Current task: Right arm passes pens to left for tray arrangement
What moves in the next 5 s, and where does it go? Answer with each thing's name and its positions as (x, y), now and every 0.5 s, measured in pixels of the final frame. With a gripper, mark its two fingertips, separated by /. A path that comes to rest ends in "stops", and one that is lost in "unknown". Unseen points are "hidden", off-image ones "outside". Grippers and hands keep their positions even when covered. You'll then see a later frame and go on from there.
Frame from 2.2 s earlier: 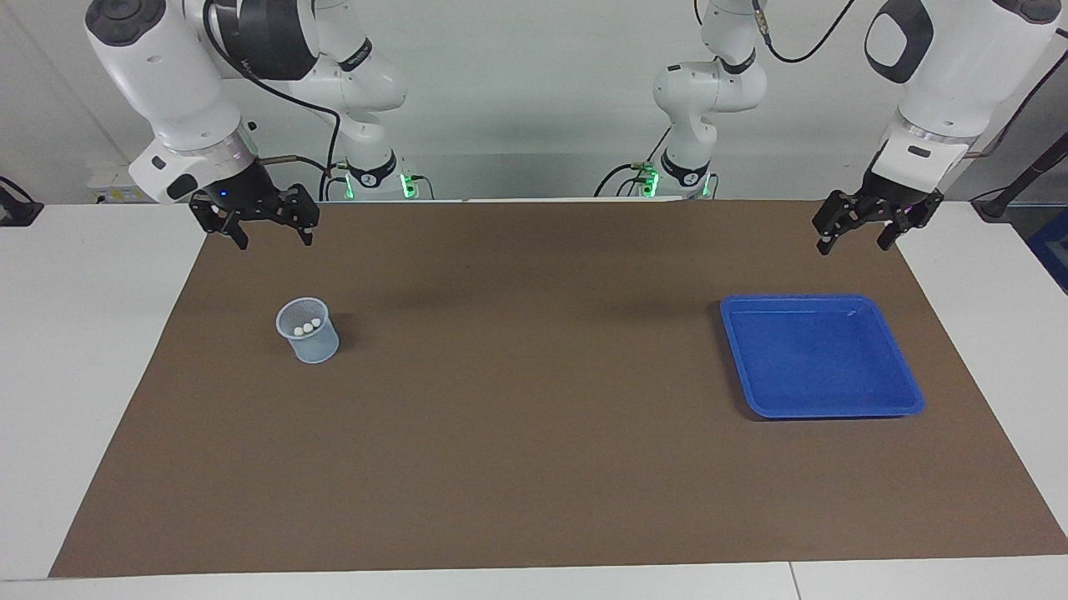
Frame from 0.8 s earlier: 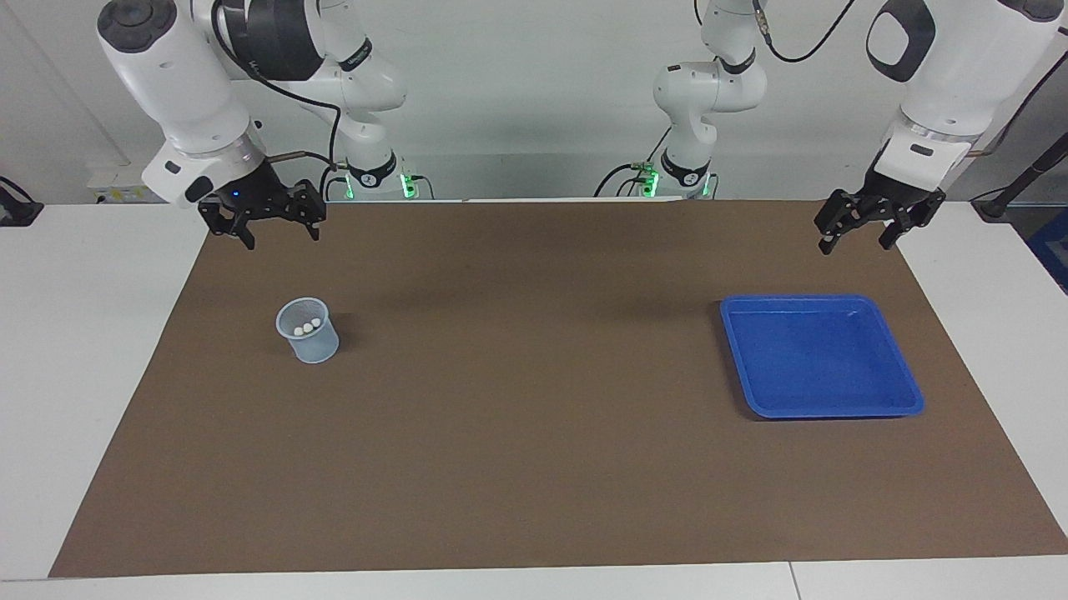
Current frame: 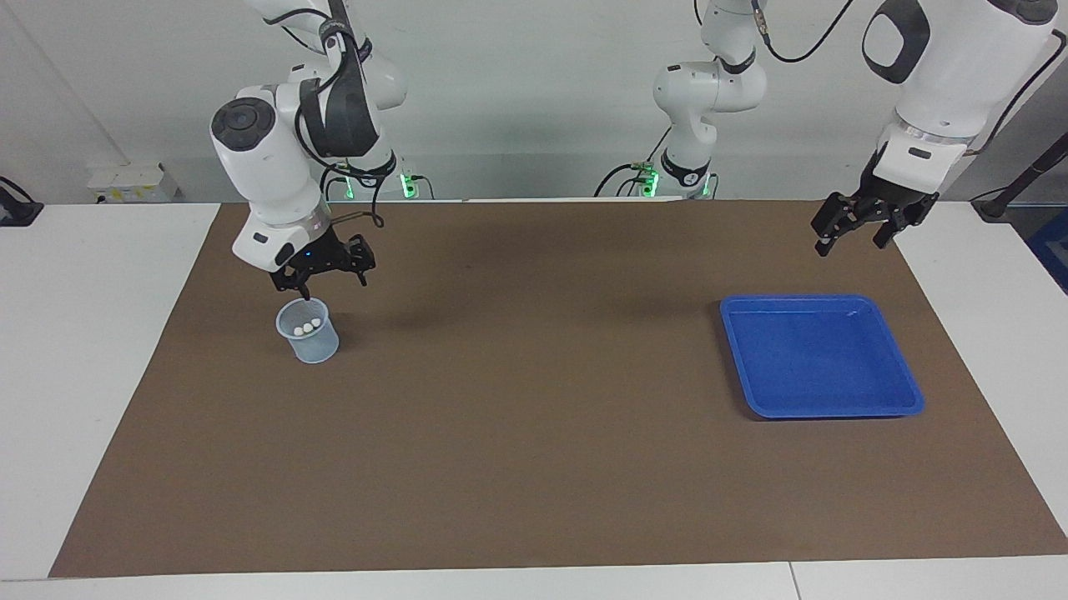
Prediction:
green pen: (312, 335) (312, 335) (312, 335) (312, 335) (312, 335) (311, 322) (308, 297) (364, 269) (434, 247) (500, 245) (560, 250)
purple pen: (305, 338) (305, 338) (305, 338) (305, 338) (305, 338) (304, 324) (304, 313) (306, 326) (309, 338) stops
robot's left gripper: (825, 251)/(879, 243) (812, 252)/(862, 245) (795, 248)/(846, 243) (773, 249)/(823, 243) (747, 252)/(794, 245) (742, 250)/(786, 243) (720, 249)/(753, 240) (691, 253)/(705, 237) (646, 258)/(649, 238) (633, 264)/(621, 239) (618, 261)/(602, 232)
robot's right gripper: (310, 295)/(362, 282) (302, 317)/(353, 301) (296, 330)/(344, 312) (304, 329)/(332, 319) (306, 325)/(316, 322) (303, 318)/(312, 315) (304, 283)/(314, 279) (337, 259)/(347, 254) (431, 244)/(440, 239) (504, 240)/(513, 236) (537, 254)/(545, 251)

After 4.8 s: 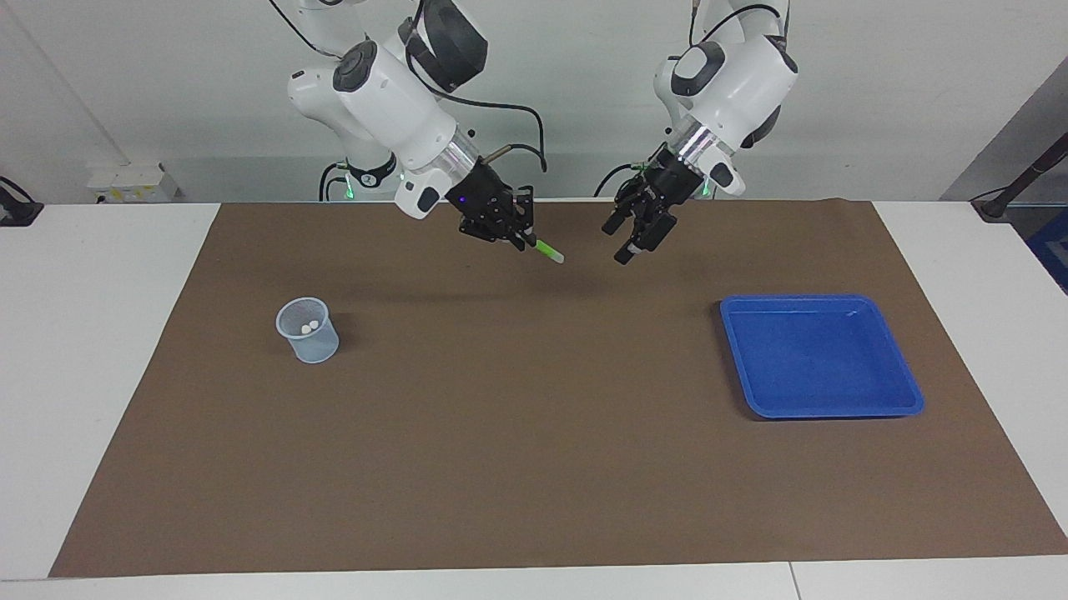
green pen: (542, 248) (582, 253) (589, 250) (589, 250) (589, 250) (589, 250) (589, 250) (587, 249) (606, 245) (648, 241) (707, 247)
robot's left gripper: (620, 261)/(606, 234) (618, 263)/(598, 233) (603, 265)/(584, 236) (604, 268)/(585, 242) (595, 270)/(579, 247) (585, 264)/(581, 259) (585, 264)/(581, 259) (585, 264)/(581, 259) (594, 264)/(593, 259) (643, 253)/(647, 250) (708, 257)/(714, 257)
robot's right gripper: (525, 247)/(534, 243) (563, 248)/(571, 245) (569, 244)/(578, 241) (569, 244)/(578, 241) (569, 244)/(577, 241) (568, 245)/(577, 242) (568, 245)/(577, 242) (559, 247)/(584, 237) (521, 249)/(566, 228) (443, 261)/(492, 243) (356, 306)/(403, 284)

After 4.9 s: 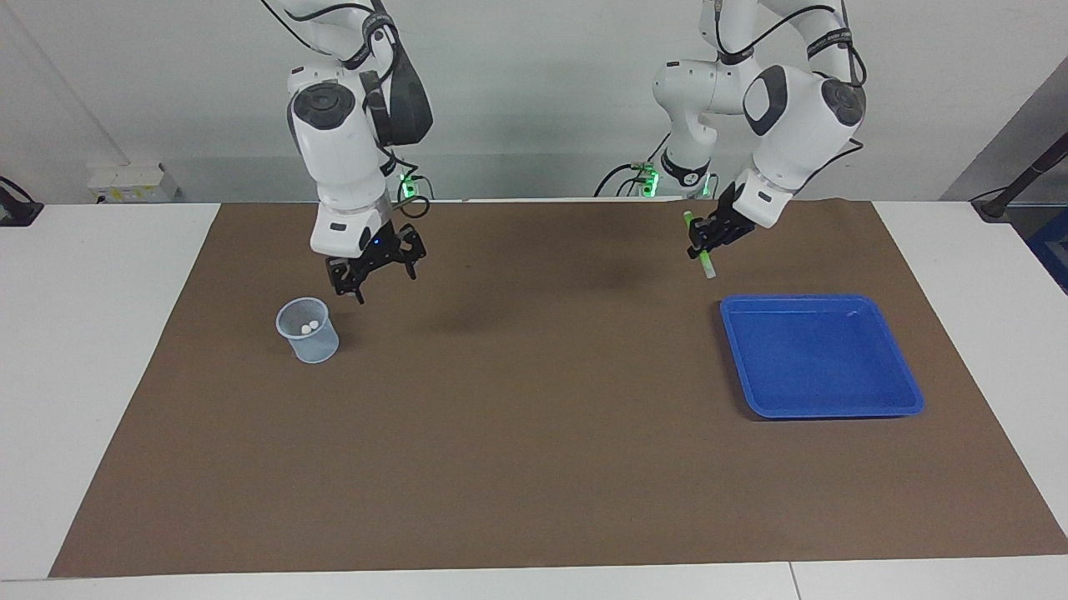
green pen: (699, 245) (753, 260) (761, 284) (758, 319) (760, 331) (765, 341) (767, 349) stops
robot's left gripper: (695, 256)/(702, 255) (749, 275)/(757, 275) (754, 304)/(762, 304) (751, 330)/(759, 330) (753, 342)/(760, 341) (761, 356)/(769, 356) (761, 358)/(768, 358) (748, 357)/(782, 355) (747, 353)/(786, 351) (753, 339)/(791, 334) (738, 335)/(768, 323)
robot's right gripper: (362, 300)/(410, 278) (342, 333)/(386, 307) (310, 339)/(348, 312) (295, 336)/(329, 312) (297, 334)/(326, 314) (300, 336)/(323, 321) (304, 335)/(319, 324) (305, 332)/(320, 321) (300, 331)/(326, 314) (324, 310)/(324, 309) (315, 319)/(334, 308)

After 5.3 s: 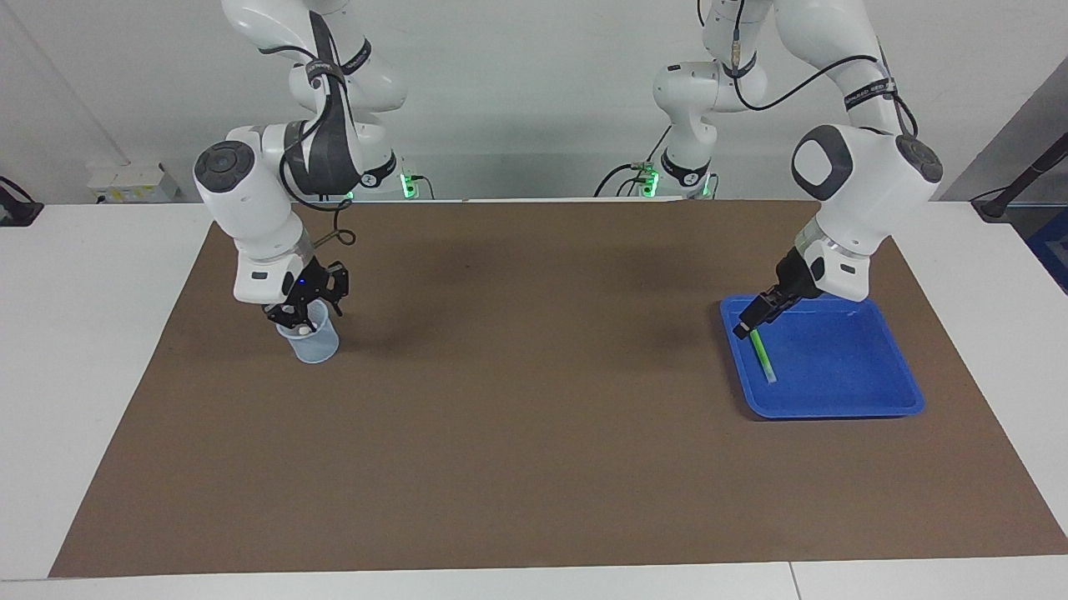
purple pen: (309, 338) (309, 338) (309, 338) (309, 338) (309, 338) (311, 323) (315, 292) (369, 265) (467, 247) (550, 263) (600, 237)
robot's left gripper: (743, 336)/(766, 319) (760, 336)/(768, 314) (776, 332)/(778, 309) (777, 332)/(779, 309) (779, 332)/(780, 307) (781, 327)/(782, 304) (782, 327)/(782, 303) (781, 328)/(780, 303) (768, 325)/(764, 299) (715, 310)/(704, 274) (675, 298)/(657, 257)
robot's right gripper: (317, 330)/(340, 316) (319, 336)/(342, 321) (315, 337)/(338, 322) (315, 335)/(337, 320) (311, 330)/(330, 318) (316, 327)/(324, 321) (308, 305)/(317, 298) (347, 255)/(356, 248) (451, 239)/(461, 231) (528, 252)/(537, 244) (602, 215)/(611, 207)

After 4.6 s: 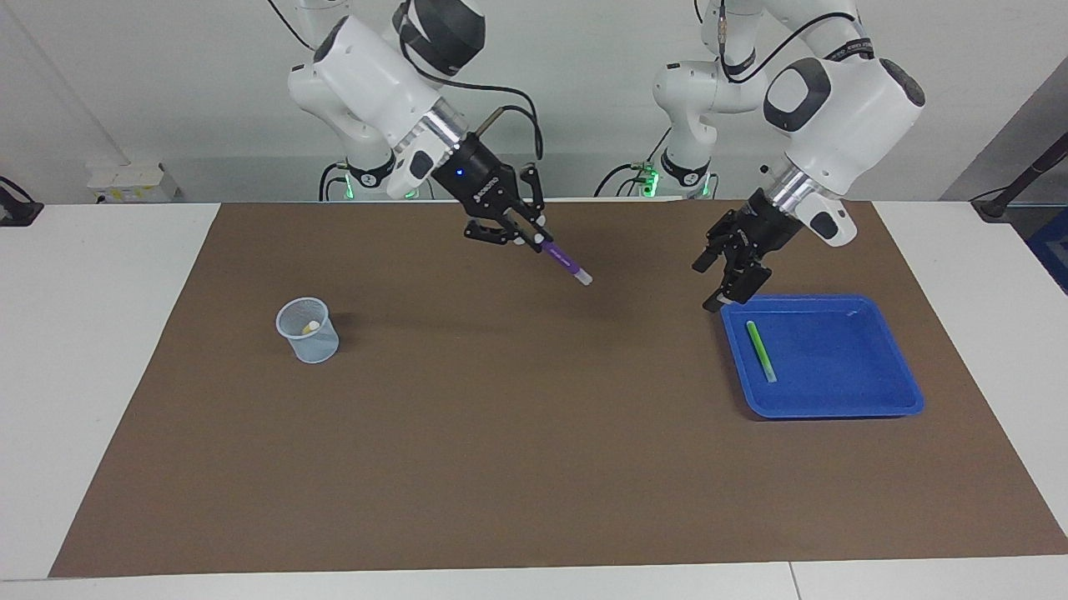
purple pen: (564, 262) (607, 232) (624, 220) (624, 220) (624, 220) (624, 220) (624, 219) (625, 216) (626, 214) (646, 216) (705, 220)
robot's left gripper: (708, 308)/(696, 271) (668, 295)/(651, 255) (662, 279)/(651, 238) (660, 257)/(657, 216) (661, 260)/(650, 217) (620, 243)/(615, 203) (621, 231)/(617, 201) (623, 228)/(621, 217) (625, 229)/(623, 220) (629, 229)/(629, 221) (708, 235)/(711, 230)
robot's right gripper: (546, 248)/(555, 240) (603, 213)/(611, 205) (601, 210)/(610, 203) (600, 211)/(608, 204) (600, 211)/(608, 204) (599, 211)/(608, 204) (600, 211)/(608, 204) (601, 209)/(609, 202) (602, 207)/(610, 200) (577, 219)/(616, 185) (476, 256)/(521, 226)

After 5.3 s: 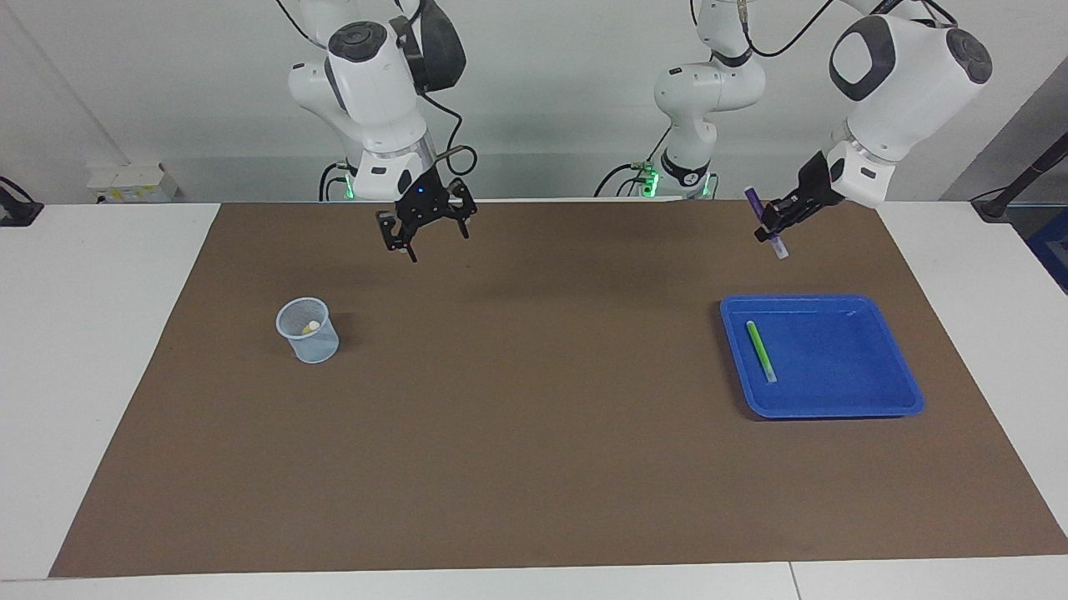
purple pen: (766, 223) (816, 246) (824, 291) (817, 313) (806, 340) (806, 347) stops
yellow pen: (309, 333) (309, 333) (309, 333) (309, 333) (309, 333) (309, 333) (309, 333) (309, 321) (309, 297) (403, 264) (452, 245)
robot's left gripper: (760, 237)/(766, 235) (809, 260)/(818, 260) (817, 308)/(825, 307) (808, 335)/(817, 334) (801, 354)/(809, 353) (801, 359)/(809, 358) (793, 361)/(824, 359) (795, 359)/(829, 357) (818, 324)/(856, 319) (816, 296)/(833, 276) (796, 288)/(782, 255)
robot's right gripper: (418, 259)/(466, 237) (333, 296)/(380, 271) (316, 324)/(358, 301) (306, 338)/(343, 316) (305, 337)/(334, 321) (307, 334)/(322, 325) (307, 333)/(315, 328) (294, 314)/(302, 309) (310, 293)/(319, 287) (405, 262)/(413, 254) (509, 227)/(517, 221)

